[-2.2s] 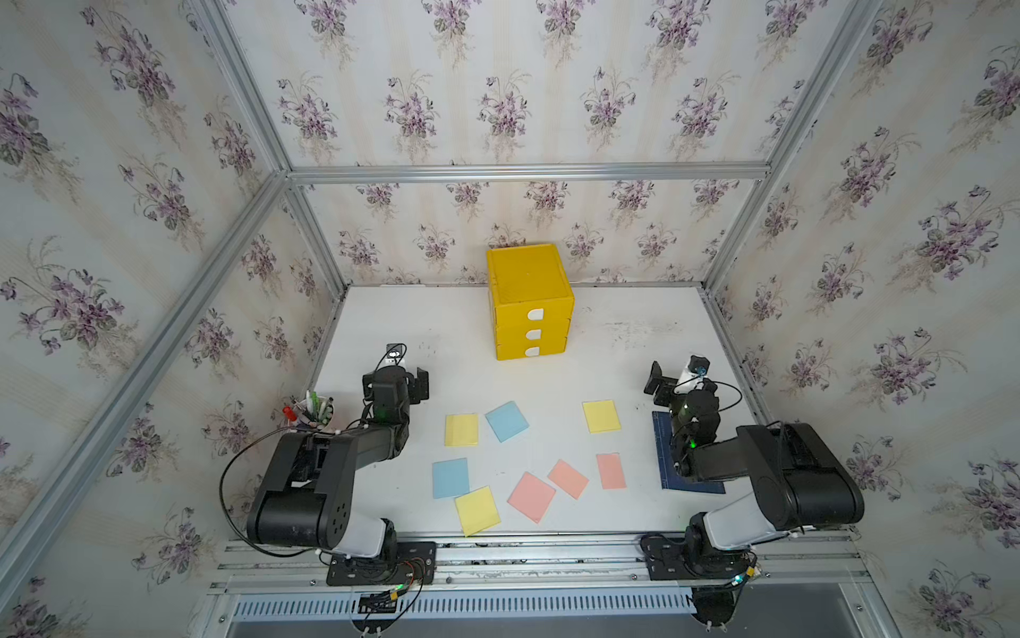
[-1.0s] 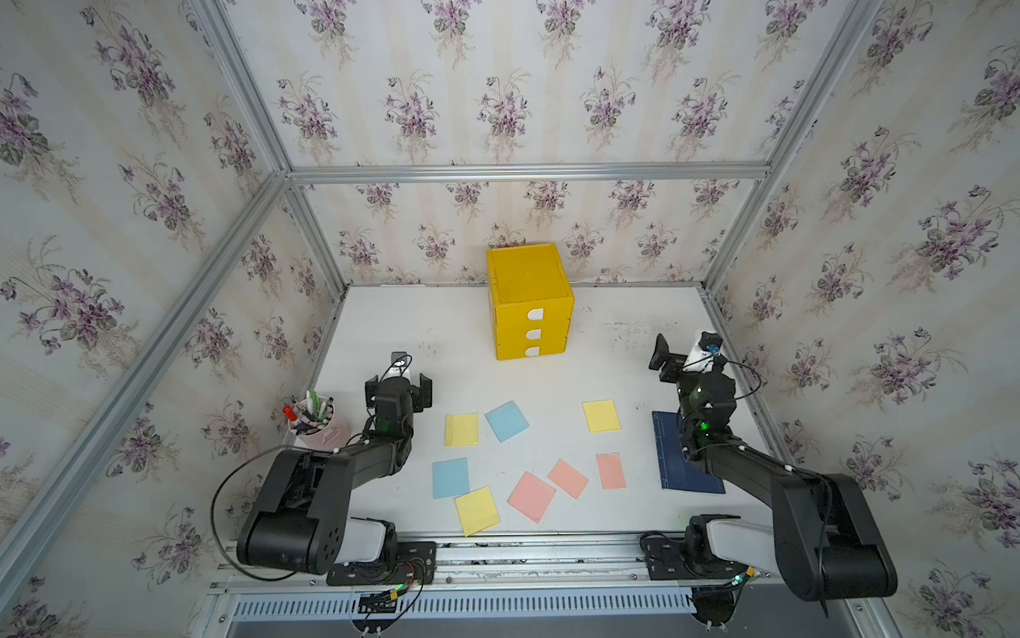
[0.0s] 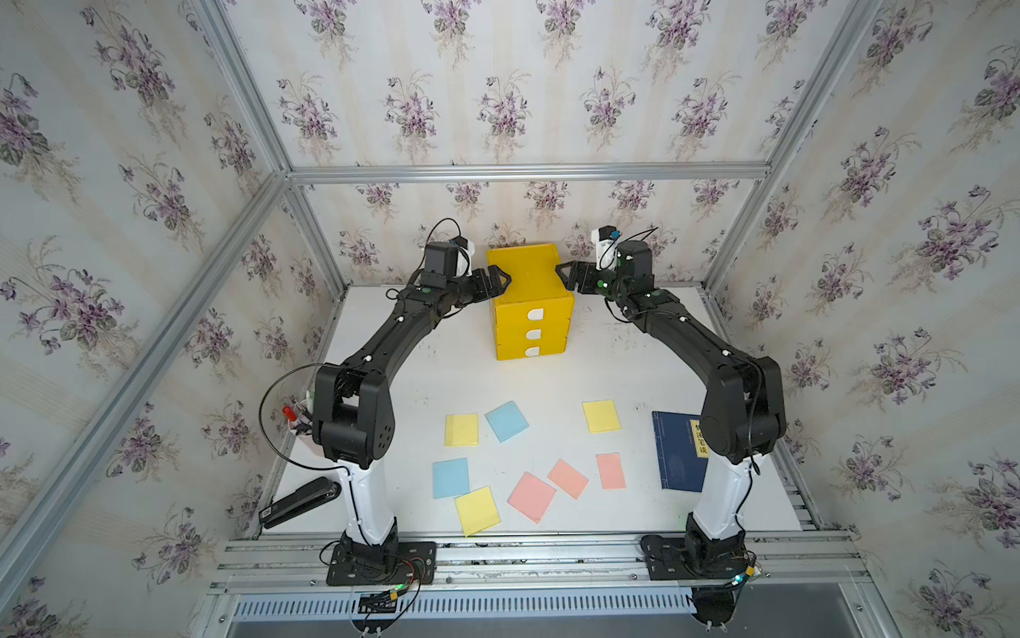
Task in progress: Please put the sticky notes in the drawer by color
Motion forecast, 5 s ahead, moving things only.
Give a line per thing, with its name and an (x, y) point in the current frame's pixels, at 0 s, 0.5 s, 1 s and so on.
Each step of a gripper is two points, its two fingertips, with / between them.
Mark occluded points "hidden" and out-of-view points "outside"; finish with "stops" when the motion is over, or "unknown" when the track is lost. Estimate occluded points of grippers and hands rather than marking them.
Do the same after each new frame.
yellow drawer with white handle: (534, 311) (530, 315) (532, 322) (537, 325) (539, 325) (539, 323) (538, 321) (537, 324) (538, 333) stops
robot's left gripper: (482, 287)/(510, 278) (493, 301)/(515, 293) (497, 307)/(517, 300) (501, 311)/(522, 302) (500, 310)/(521, 302) (501, 309)/(522, 301) (500, 305)/(521, 298) (497, 305)/(517, 297) (493, 311)/(513, 303) (483, 312)/(511, 300) (460, 342)/(491, 330)
robot's right gripper: (556, 267)/(580, 269) (547, 286)/(564, 288) (558, 298)/(576, 300) (568, 285)/(588, 287) (550, 348)/(561, 325) (539, 342)/(549, 318) (536, 341)/(545, 319) (535, 350)/(542, 328) (536, 377)/(543, 354) (538, 371)/(549, 346) (575, 374)/(601, 364)

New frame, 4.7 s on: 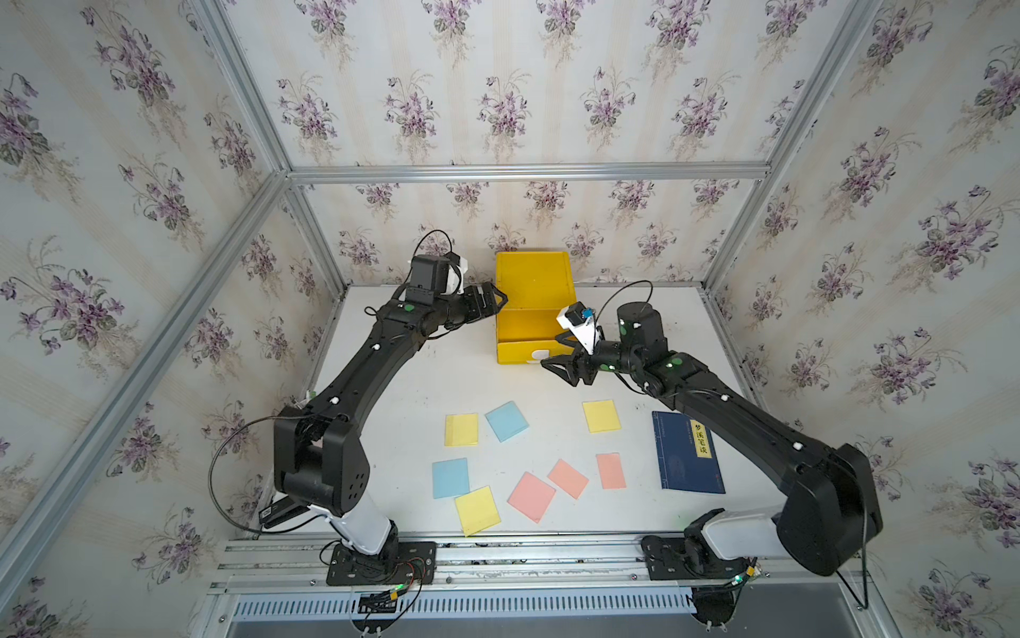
yellow sticky note: (601, 416) (601, 416) (601, 416) (601, 416) (601, 413) (604, 401) (591, 345) (557, 322) (555, 328) stops
robot's left gripper: (476, 310)/(506, 298) (458, 368)/(487, 355) (469, 390)/(493, 376) (471, 391)/(494, 378) (471, 389)/(495, 377) (473, 390)/(496, 377) (468, 388)/(493, 376) (464, 394)/(490, 382) (462, 396)/(489, 384) (449, 404)/(482, 392) (435, 429)/(475, 422)
robot's right gripper: (542, 363)/(556, 340) (598, 396)/(632, 397) (589, 414)/(624, 414) (587, 418)/(619, 414) (588, 418)/(617, 414) (590, 403)/(613, 402) (581, 340)/(606, 341) (547, 322)/(573, 321) (543, 328)/(571, 326) (541, 329)/(578, 325) (554, 333)/(591, 329)

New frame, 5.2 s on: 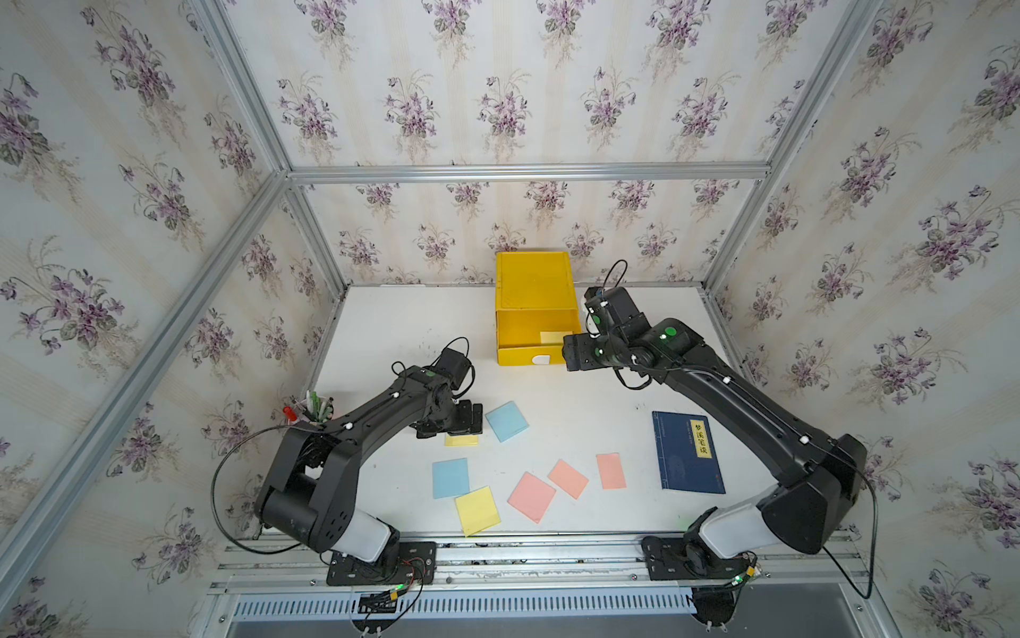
yellow sticky note: (461, 429) (461, 429) (461, 430) (460, 426) (458, 409) (471, 365) (508, 332) (515, 334) stops
robot's left gripper: (438, 432)/(478, 429) (439, 432)/(478, 433) (443, 438)/(478, 441) (449, 440)/(475, 441) (451, 417)/(472, 416) (462, 366)/(487, 366) (496, 333)/(522, 335) (499, 334)/(528, 337) (500, 333)/(534, 336) (476, 336)/(516, 339) (429, 400)/(466, 392)
robot's right gripper: (564, 352)/(601, 347) (579, 369)/(616, 365) (584, 374)/(620, 371) (585, 374)/(620, 371) (583, 386)/(616, 382) (582, 395)/(614, 390) (583, 403)/(614, 398) (582, 404)/(614, 399) (581, 403)/(612, 399) (541, 430)/(567, 414) (485, 515)/(518, 490)

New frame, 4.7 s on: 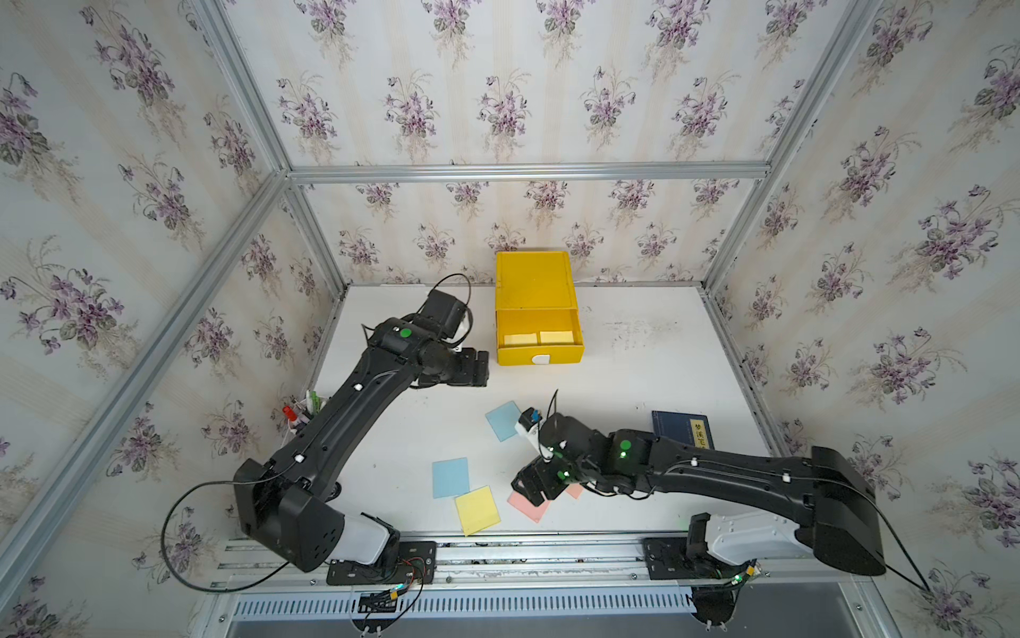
yellow sticky note: (477, 510) (477, 510) hidden hidden hidden hidden hidden (521, 413) (535, 337) stops
robot's left gripper: (446, 376)/(486, 375) (429, 400)/(465, 392) (430, 398)/(466, 389) (430, 400)/(466, 392) (431, 401)/(467, 393) (434, 402)/(469, 393) (439, 400)/(473, 391) (448, 381)/(481, 373) (464, 363)/(496, 355) (465, 357)/(496, 350) (468, 348)/(501, 341)
robot's right gripper: (514, 485)/(542, 461) (471, 522)/(505, 496) (460, 521)/(495, 494) (465, 517)/(498, 491) (465, 518)/(499, 491) (471, 523)/(500, 501) (486, 507)/(508, 492) (512, 420)/(536, 412) (533, 317)/(557, 316) (527, 331)/(551, 329) (524, 334)/(557, 330)

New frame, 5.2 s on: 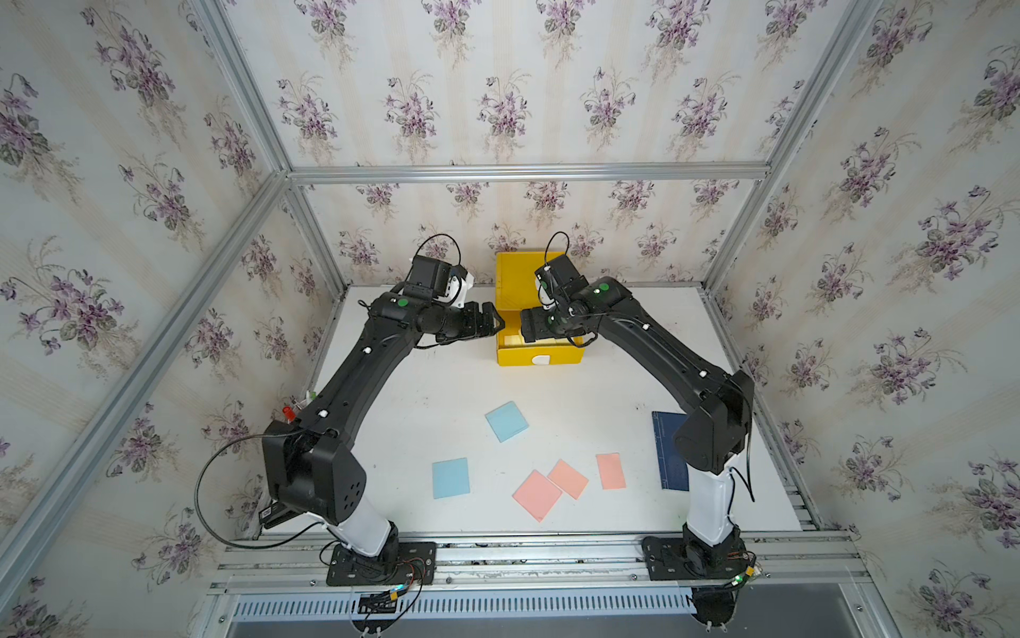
robot's left gripper: (471, 331)/(504, 324) (488, 297)/(508, 293) (498, 304)/(511, 301) (498, 303)/(514, 300) (493, 305)/(515, 301) (493, 306)/(515, 302) (493, 306)/(515, 302) (491, 307)/(515, 303) (482, 304)/(515, 297) (451, 366)/(487, 359) (423, 473)/(467, 472)
robot's right gripper: (524, 330)/(559, 326) (533, 372)/(553, 365) (515, 348)/(534, 339) (508, 334)/(528, 322) (539, 376)/(548, 346) (534, 363)/(539, 333) (531, 375)/(534, 348) (532, 407)/(538, 378) (531, 403)/(542, 373) (535, 402)/(554, 385) (541, 431)/(563, 415)

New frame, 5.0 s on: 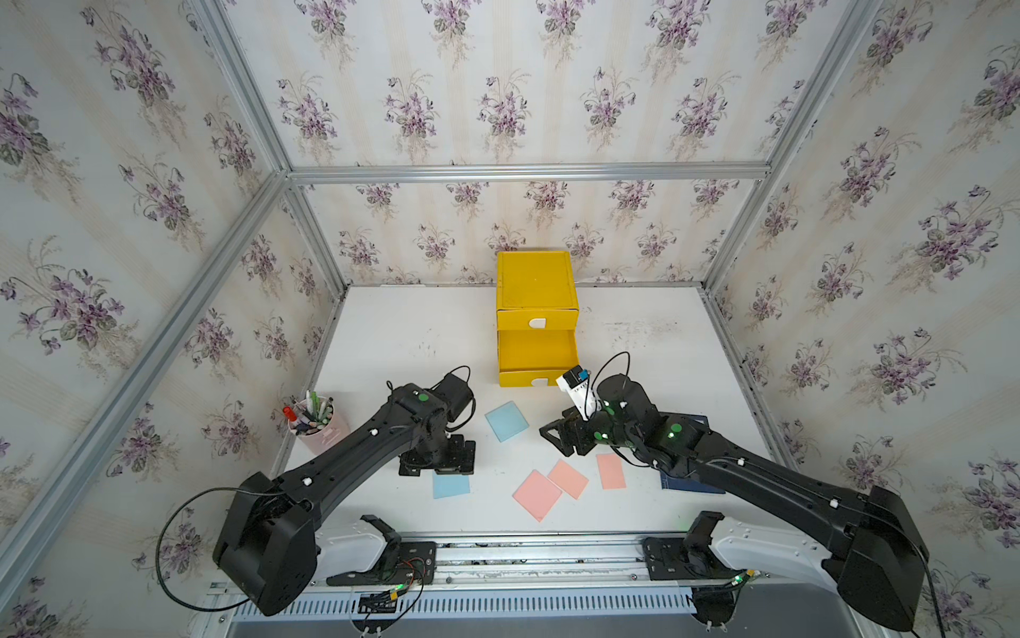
blue sticky note: (451, 477) (451, 477) (449, 478) (446, 482) (448, 482) (448, 482) (449, 482) (454, 477) (483, 392) (515, 349) (516, 357)
robot's left gripper: (423, 473)/(467, 472) (430, 484)/(473, 483) (432, 500)/(469, 499) (425, 516)/(465, 515) (425, 469)/(466, 466) (427, 479)/(467, 480) (433, 485)/(466, 486) (443, 475)/(468, 476) (474, 388)/(500, 389) (504, 343)/(530, 345) (502, 352)/(532, 355)
robot's right gripper: (541, 431)/(563, 415) (548, 440)/(569, 424) (548, 441)/(570, 425) (549, 446)/(570, 431) (548, 446)/(569, 432) (547, 446)/(568, 432) (547, 446)/(568, 432) (545, 445)/(565, 431) (551, 421)/(572, 408) (564, 423)/(586, 412) (564, 425)/(587, 413)

